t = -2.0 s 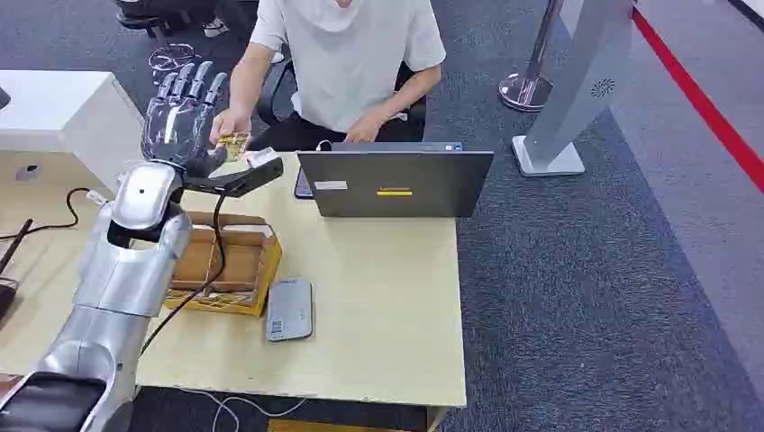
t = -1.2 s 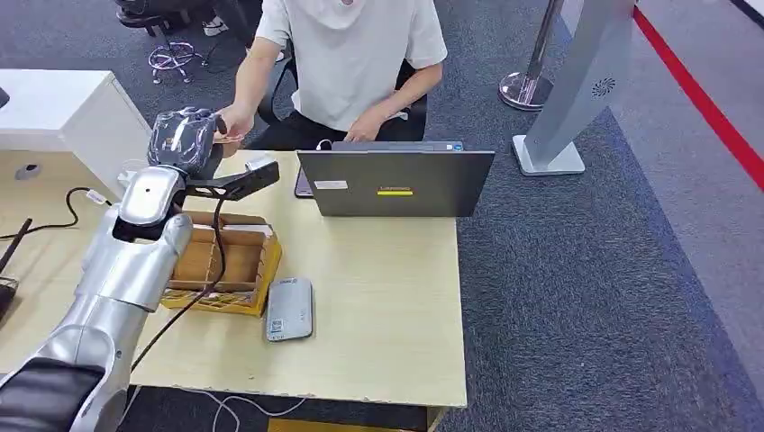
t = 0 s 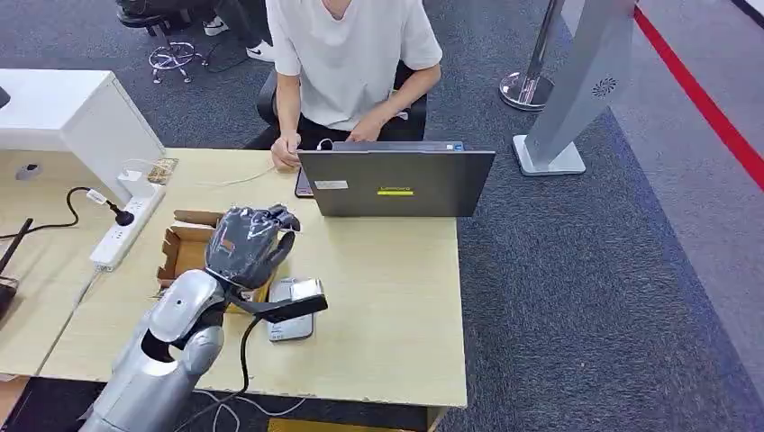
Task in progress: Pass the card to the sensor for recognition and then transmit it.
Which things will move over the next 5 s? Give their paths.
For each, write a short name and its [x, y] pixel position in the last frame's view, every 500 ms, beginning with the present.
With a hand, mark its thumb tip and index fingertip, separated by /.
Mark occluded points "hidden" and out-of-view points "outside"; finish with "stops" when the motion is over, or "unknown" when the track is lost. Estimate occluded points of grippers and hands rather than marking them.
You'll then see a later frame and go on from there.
yellow printed card: [283, 230] [291, 261] hidden hidden [308, 193] [269, 135] [249, 120] [259, 158] [265, 183] [266, 186] [267, 190]
robot hand: [291, 235]/[296, 223] [288, 265]/[294, 253] [296, 276]/[300, 264] [292, 296]/[298, 283] [296, 226]/[300, 212] [259, 140]/[261, 126] [243, 128]/[244, 98] [260, 173]/[259, 117] [265, 221]/[263, 151] [254, 274]/[254, 208] [242, 328]/[244, 265]
human hand on the left: [294, 149]/[296, 162] [294, 148]/[296, 161] [294, 148]/[296, 161] [295, 149]/[298, 162] [292, 149]/[297, 163] [255, 121]/[262, 143] [241, 116]/[245, 139] [259, 140]/[256, 155] [279, 148]/[273, 159] [301, 133]/[299, 144] [324, 118]/[325, 130]
human hand on the right: [352, 132]/[347, 143] [352, 132]/[347, 143] [352, 132]/[347, 143] [352, 132]/[347, 143] [353, 132]/[348, 143] [353, 132]/[348, 142] [351, 131]/[347, 142] [350, 130]/[346, 141] [347, 127]/[342, 139] [341, 119]/[334, 135] [335, 112]/[327, 131]

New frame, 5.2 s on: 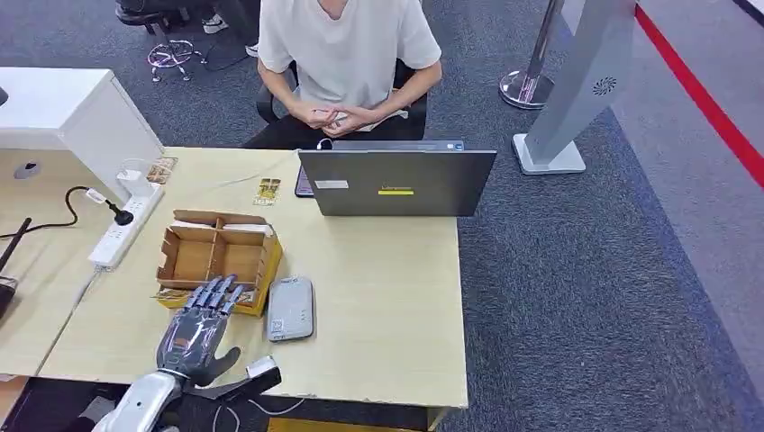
robot hand: [238, 350]/[240, 288] [243, 346]/[242, 284] [246, 327]/[243, 263] [237, 317]/[231, 255] [222, 313]/[213, 257] [209, 307]/[200, 265] [204, 300]/[206, 288] [202, 297]/[204, 284] [202, 282]/[204, 269] [196, 270]/[198, 259] [215, 295]/[203, 241]
human hand on the left: [333, 112]/[335, 124] [334, 111]/[336, 124] [334, 111]/[336, 124] [334, 111]/[336, 124] [334, 110]/[337, 123] [334, 110]/[338, 123] [334, 111]/[337, 124] [334, 110]/[336, 123] [320, 118]/[322, 131] [260, 150]/[257, 162] [254, 198]/[230, 205]
human hand on the right: [333, 109]/[323, 129] [334, 106]/[323, 129] [334, 106]/[323, 129] [334, 106]/[323, 128] [335, 105]/[323, 127] [335, 105]/[322, 127] [334, 107]/[322, 129] [335, 107]/[322, 128] [335, 113]/[324, 131] [340, 122]/[333, 132] [341, 123]/[333, 132]

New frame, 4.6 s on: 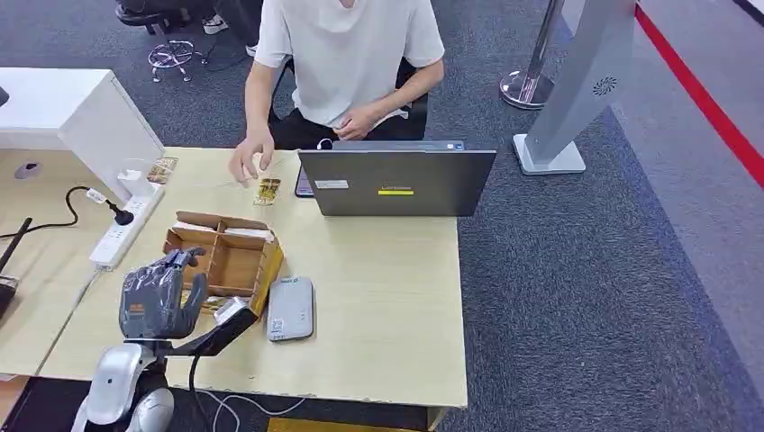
yellow printed card: hidden hidden [224, 300] [224, 300] [224, 300] [224, 300] [228, 298] [230, 296] [229, 288] [218, 249] [177, 127]
robot hand: [201, 276]/[202, 251] [218, 300]/[203, 239] [226, 313]/[213, 246] [217, 327]/[212, 262] [217, 326]/[212, 262] [228, 321]/[224, 258] [228, 309]/[226, 273] [227, 298]/[227, 285] [225, 291]/[226, 279] [212, 252]/[212, 241] [168, 133]/[169, 122]
human hand on the left: [263, 168]/[245, 184] [252, 205]/[227, 211] [249, 212]/[223, 215] [250, 212]/[223, 215] [251, 211]/[224, 215] [252, 210]/[223, 215] [251, 211]/[223, 215] [251, 211]/[223, 216] [251, 211]/[222, 217] [243, 207]/[222, 213] [187, 135]/[197, 162]

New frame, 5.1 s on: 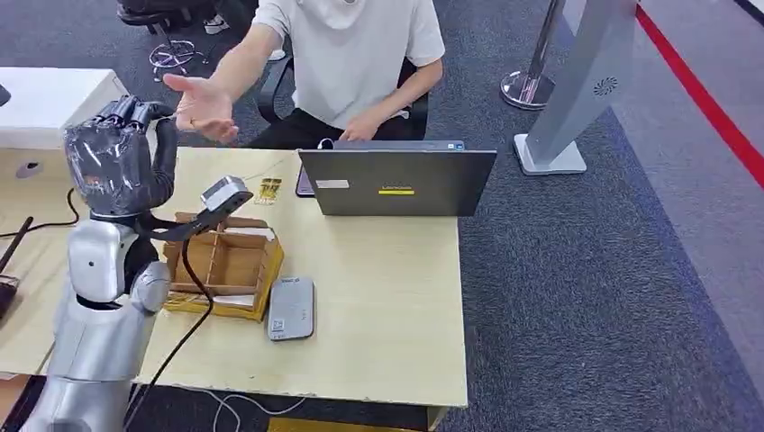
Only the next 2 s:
yellow printed card: [172, 117] [175, 95] [197, 155] [203, 259] [210, 304]
robot hand: [166, 122]/[167, 111] [171, 101]/[167, 86] [186, 143]/[152, 64] outside outside
human hand on the left: [165, 79]/[179, 123] [173, 92]/[179, 107] [179, 142]/[191, 161] [207, 250]/[208, 263] [223, 299]/[218, 317]

